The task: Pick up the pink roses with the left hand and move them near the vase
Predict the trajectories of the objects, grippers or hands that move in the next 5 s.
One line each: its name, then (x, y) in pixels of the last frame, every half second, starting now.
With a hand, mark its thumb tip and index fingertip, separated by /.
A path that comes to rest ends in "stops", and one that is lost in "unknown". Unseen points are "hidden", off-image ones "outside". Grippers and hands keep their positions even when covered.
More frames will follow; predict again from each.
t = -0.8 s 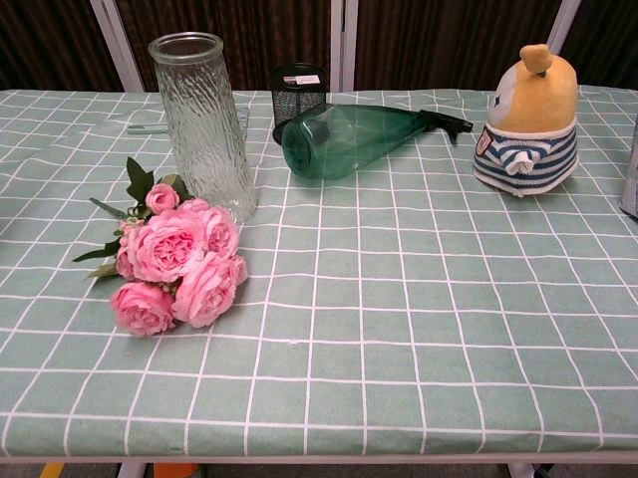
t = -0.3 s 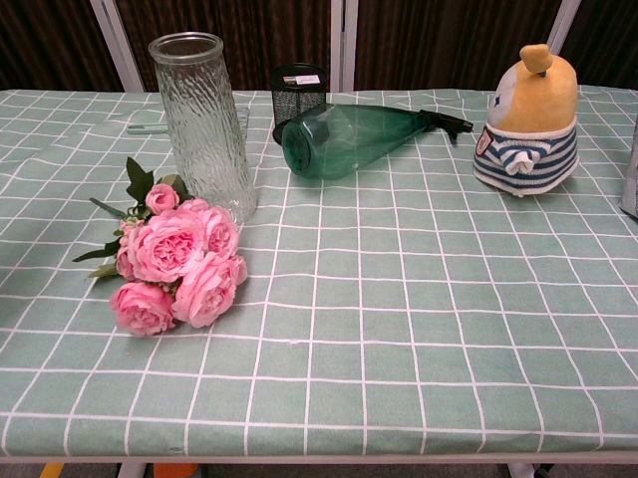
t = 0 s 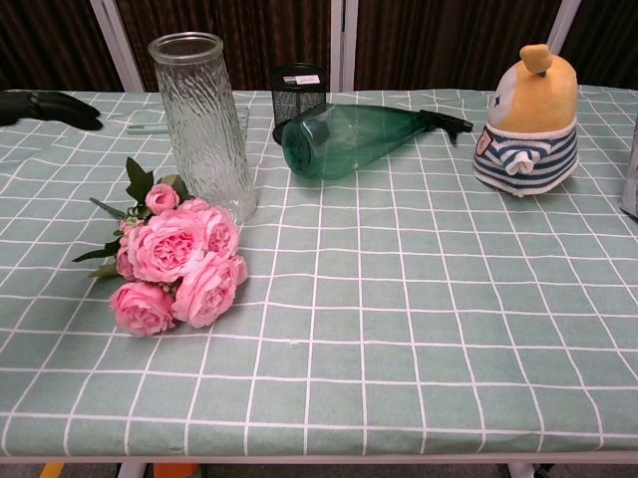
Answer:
pink rose bouquet: (171, 253) (171, 253) (171, 253) (171, 253) (167, 254) (143, 256) (101, 251) (39, 185) hidden hidden hidden
left robot hand: (0, 244)/(101, 126) (121, 286)/(234, 156) (188, 296)/(294, 177) (173, 312)/(279, 209) (149, 323)/(256, 232) (153, 312)/(227, 254) (150, 296)/(184, 266) (83, 226)/(111, 196) outside outside outside

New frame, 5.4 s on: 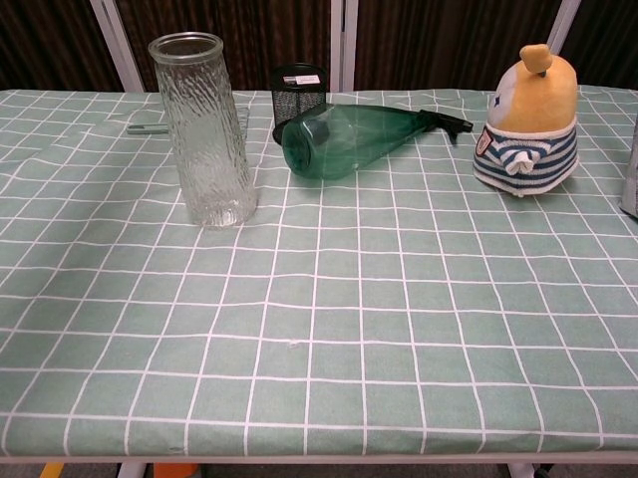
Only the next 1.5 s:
pink rose bouquet: hidden (177, 13) (180, 21) (193, 26)

